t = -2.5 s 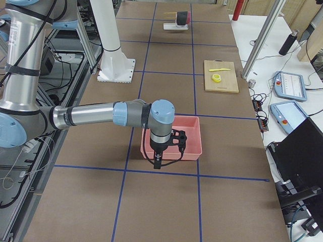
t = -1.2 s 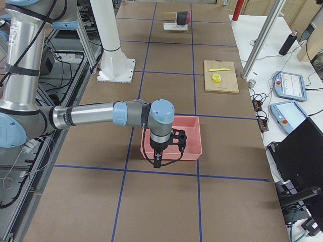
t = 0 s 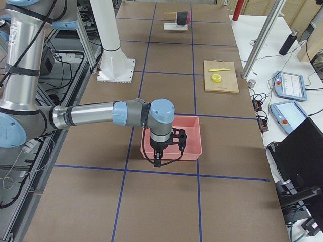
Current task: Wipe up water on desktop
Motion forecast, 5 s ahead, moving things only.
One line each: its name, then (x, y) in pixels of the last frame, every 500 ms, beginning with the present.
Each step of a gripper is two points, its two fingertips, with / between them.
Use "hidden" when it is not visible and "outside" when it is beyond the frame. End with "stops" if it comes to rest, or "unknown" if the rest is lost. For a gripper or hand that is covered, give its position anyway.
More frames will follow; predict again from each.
robot's left gripper: outside outside outside outside outside outside outside/(181, 1) (182, 0)/(184, 1) (180, 2)/(183, 2) (181, 4)/(183, 4) (183, 9)/(184, 9)
robot's right gripper: (159, 148)/(157, 165) (159, 147)/(157, 165) (159, 146)/(158, 164) (160, 145)/(159, 162) (160, 144)/(159, 161) (160, 143)/(159, 160) (161, 141)/(160, 158) stops

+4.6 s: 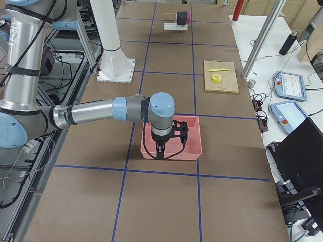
grey and pink cloth: (183, 18) (183, 18) (183, 18) (183, 18) (184, 17) (184, 15) (185, 13) (188, 9) (193, 7) (198, 11) (202, 15)
robot's left gripper: (182, 6)/(184, 5) (183, 10)/(185, 10) (183, 12)/(185, 12) (183, 14)/(184, 14) (184, 15)/(184, 15) (184, 14)/(184, 14) (185, 12)/(185, 12) (188, 4)/(188, 4) outside outside (205, 6)/(205, 6)
robot's right gripper: (161, 140)/(160, 157) (161, 140)/(160, 157) (161, 140)/(160, 157) (161, 140)/(160, 157) (161, 140)/(160, 157) (161, 140)/(161, 157) (161, 140)/(161, 157) (162, 138)/(161, 155) (169, 126)/(170, 143) (175, 108)/(183, 122) (182, 74)/(191, 85)

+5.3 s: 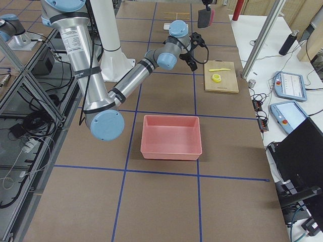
grey and pink cloth: (205, 18) (206, 29) (204, 38) (200, 44) (194, 48) (186, 48) (182, 48) (181, 48) (181, 49) stops
robot's left gripper: (206, 12)/(206, 12) (207, 23)/(208, 23) (206, 33)/(206, 33) (201, 40)/(201, 40) (194, 42)/(195, 42) (187, 43)/(187, 43) (183, 42)/(183, 42) (182, 41)/(183, 42) (182, 42)/(183, 42) (183, 41)/(185, 42) (181, 37)/(190, 38)
robot's right gripper: (185, 61)/(193, 71) (178, 46)/(185, 56) (171, 42)/(177, 51) (169, 43)/(176, 50) (171, 44)/(177, 51) (173, 45)/(179, 52) (174, 45)/(179, 52) (176, 46)/(179, 49) (177, 48)/(178, 48) stops

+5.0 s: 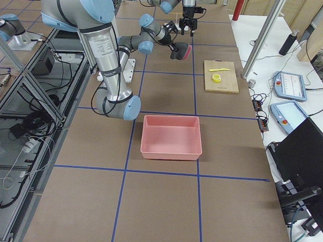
grey and pink cloth: (181, 51) (183, 68) (186, 85) (184, 89) (182, 94) (177, 95) (171, 95) (167, 90) (166, 83) (167, 77) (171, 85)
robot's left gripper: (182, 36)/(190, 38) (188, 30)/(196, 31) (191, 20)/(199, 22) (195, 3)/(196, 7) outside/(195, 3) outside/(195, 2) outside/(197, 2) outside/(197, 2) stops
robot's right gripper: (178, 51)/(178, 51) (183, 65)/(183, 66) (184, 81)/(184, 81) (182, 87)/(182, 87) (179, 94)/(179, 94) (174, 98)/(174, 99) (168, 95)/(169, 96) (165, 87)/(165, 87) (163, 76)/(163, 76) (166, 73)/(166, 73) (172, 89)/(172, 89)

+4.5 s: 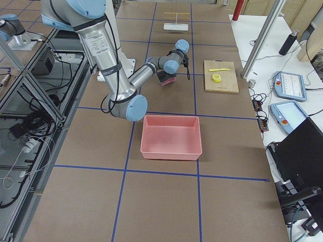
grey and pink cloth: (167, 77) (171, 85) (176, 94) (178, 100) (178, 103) (176, 102) (171, 95) (172, 88) (177, 81) (182, 74) (185, 92)
robot's right gripper: (166, 73)/(166, 73) (172, 89)/(172, 89) (176, 97)/(176, 97) (179, 101)/(179, 102) (181, 98)/(181, 99) (176, 101)/(176, 101) (169, 91)/(169, 91) (162, 80)/(162, 80) (163, 68)/(163, 68) (177, 66)/(178, 66) (185, 90)/(185, 91)

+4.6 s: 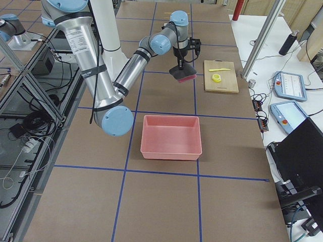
grey and pink cloth: (183, 73) (185, 100) (186, 120) (185, 130) (183, 139) (183, 143) stops
robot's left gripper: outside/(201, 4) outside/(201, 4) outside/(201, 4) outside/(201, 4) outside/(201, 4) outside/(201, 4) outside/(197, 0) outside outside stops
robot's right gripper: (181, 69)/(181, 70) (185, 99)/(185, 100) (186, 119)/(186, 119) (186, 126)/(186, 127) (182, 117)/(185, 124) (181, 102)/(186, 112) (187, 103)/(191, 115) (190, 128)/(190, 143) (183, 146)/(181, 163) (184, 166)/(183, 184) (187, 163)/(186, 182)

